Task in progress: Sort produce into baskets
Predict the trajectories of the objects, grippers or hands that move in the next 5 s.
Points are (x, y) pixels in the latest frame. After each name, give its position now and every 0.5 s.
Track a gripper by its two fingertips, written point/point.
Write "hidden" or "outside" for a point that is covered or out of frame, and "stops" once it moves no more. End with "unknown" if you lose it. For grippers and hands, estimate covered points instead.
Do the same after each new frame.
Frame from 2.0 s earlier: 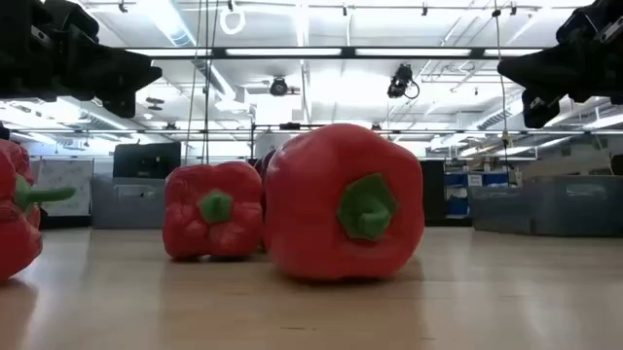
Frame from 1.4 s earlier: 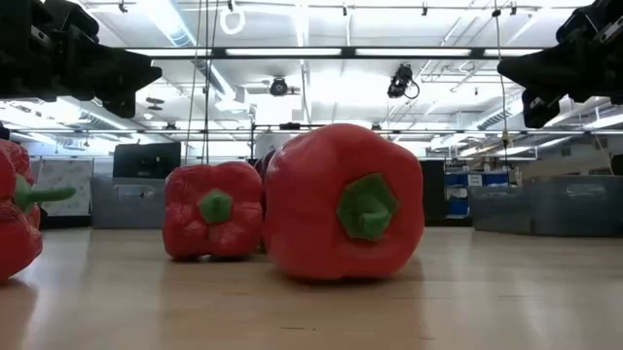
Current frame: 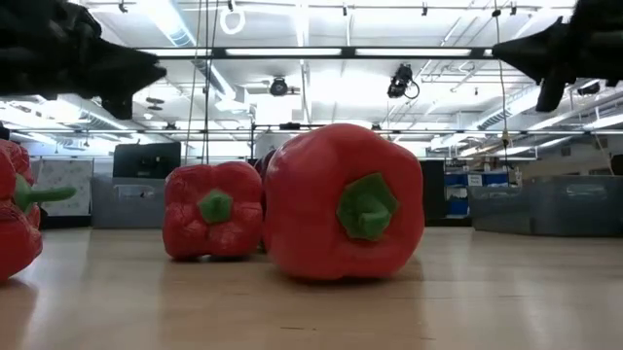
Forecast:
robot's left gripper: (168, 78)/(162, 67) (183, 104)/(187, 98) (245, 147)/(251, 146) (282, 204)/(284, 207) (295, 214)/(293, 218) (301, 210)/(300, 213) (300, 211)/(300, 212) (294, 216)/(294, 216) (304, 211)/(304, 215) (305, 225)/(306, 227) (304, 223)/(305, 227)
robot's right gripper: (492, 49)/(491, 51) (476, 65)/(479, 72) (449, 83)/(458, 91) (431, 126)/(439, 133) (425, 133)/(433, 140) (420, 119)/(427, 127) stops

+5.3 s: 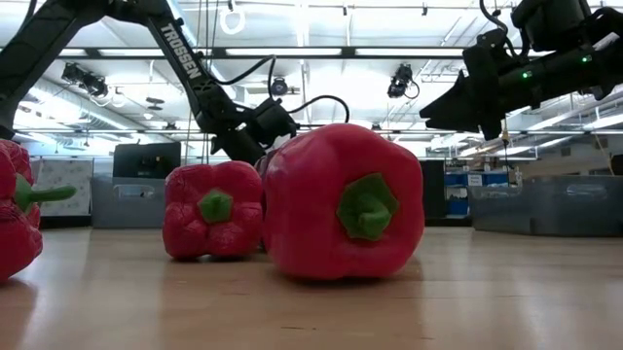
robot's left gripper: (305, 222)/(305, 228) (307, 214)/(307, 219) (304, 219)/(304, 220) (280, 178)/(280, 178) (285, 172)/(285, 174) (301, 222)/(301, 228) (308, 221)/(307, 227) (310, 221)/(309, 225) (312, 213)/(311, 216) (316, 213)/(316, 214) (270, 173)/(270, 174)

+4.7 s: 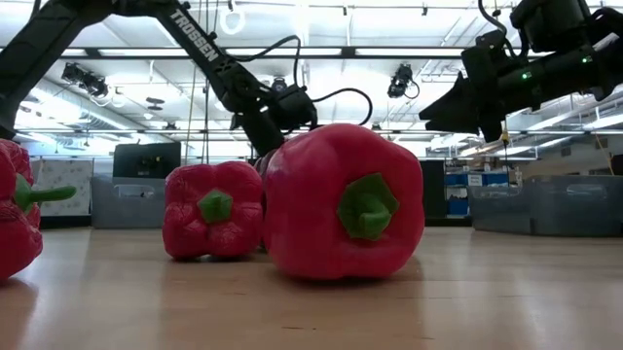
yellow bell pepper: hidden (260, 163) (178, 151) (165, 170) (152, 188) (141, 202) stops
robot's left gripper: (306, 213)/(306, 213) (233, 141)/(233, 142) (151, 144)/(151, 145) (123, 182)/(123, 182) (129, 182)/(129, 183) (138, 178)/(141, 182) (175, 144)/(181, 145) (236, 167)/(240, 166) (200, 192)/(206, 196) (174, 191)/(179, 198) (155, 186)/(159, 194)
robot's right gripper: (418, 118)/(425, 127) (418, 117)/(424, 127) (413, 96)/(420, 105) (413, 97)/(420, 106) (414, 98)/(420, 107) (414, 103)/(421, 111) (416, 112)/(422, 121) stops

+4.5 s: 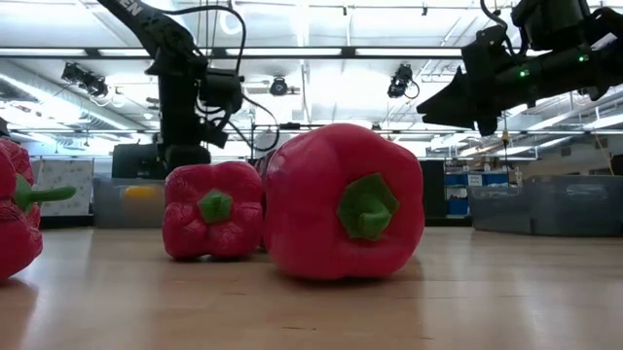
gray plastic bin: (143, 203) (136, 203) (129, 203) stops
robot's left gripper: (174, 191)/(179, 198) (155, 186)/(159, 194) (234, 159)/(238, 159) (332, 98)/(327, 91) (389, 86)/(394, 79) (395, 86)/(408, 77) (388, 102)/(399, 95) (387, 102)/(399, 96) (382, 108)/(397, 100) (380, 111)/(395, 106) (370, 130)/(381, 131)
robot's right gripper: (416, 111)/(422, 121) (415, 109)/(420, 120) (413, 107)/(414, 117) (493, 75)/(482, 91) outside/(615, 130) outside outside (617, 161)/(608, 162) outside outside (616, 190)/outside

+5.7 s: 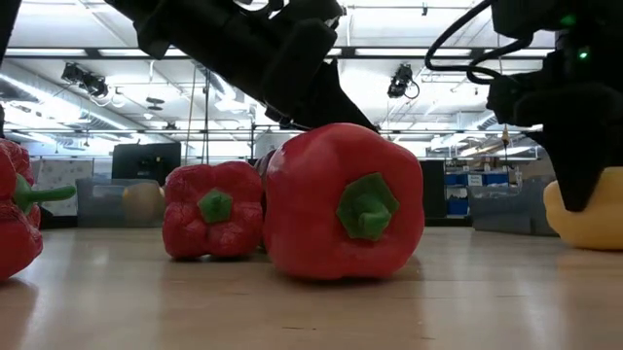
yellow bell pepper: (600, 208) (529, 144) (473, 92) (470, 84) (467, 76) (507, 135) (562, 194) (618, 196) (613, 204) stops
robot's left gripper: (365, 139)/(376, 138) (380, 117)/(393, 114) (405, 62)/(417, 56) (418, 47)/(421, 46) (418, 52)/(419, 52) (420, 53)/(421, 53) (321, 46)/(321, 46) (335, 65)/(335, 65) (389, 91)/(390, 80) (414, 77)/(417, 56) (410, 83)/(417, 67)
robot's right gripper: (584, 211)/(612, 203) (505, 152)/(503, 146) (463, 77)/(452, 69) (457, 68)/(443, 60) (459, 69)/(443, 63) (447, 62)/(438, 62) (461, 79)/(456, 95) (551, 52)/(509, 91) outside/(586, 143) outside outside

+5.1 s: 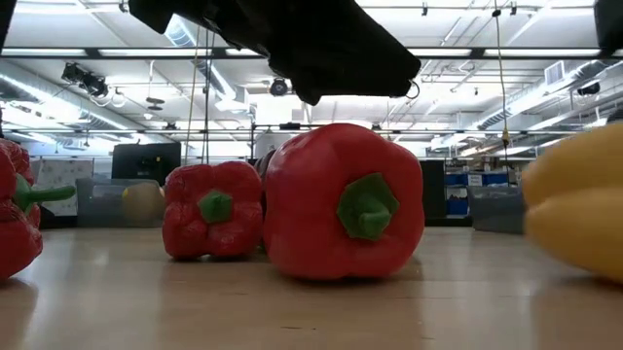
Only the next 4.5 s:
yellow bell pepper: (609, 202) (588, 199) (567, 196) (550, 185) (539, 161) (528, 138) (484, 134) (446, 171) (418, 207) (418, 207)
smooth red bell pepper: (344, 202) (344, 202) (344, 202) (342, 203) (338, 204) (335, 205) (325, 204) (297, 205) (271, 206) (271, 206)
wrinkled red bell pepper: (213, 210) (213, 210) (213, 210) (213, 210) (213, 210) (213, 210) (213, 210) (198, 209) (183, 208) (183, 208)
robot's left gripper: (408, 85)/(416, 66) (391, 82)/(392, 58) outside (440, 98)/(470, 77) (449, 123)/(499, 138) (422, 95)/(453, 108) (422, 84)/(449, 84) (420, 118)/(453, 124) (422, 126)/(452, 132) (415, 136)/(439, 148)
robot's right gripper: outside outside/(539, 126) outside/(555, 173) outside/(574, 186) outside (600, 152)/(528, 177) (503, 140)/(478, 154) (448, 144)/(445, 150) (525, 160)/(498, 166) (499, 199)/(476, 195)

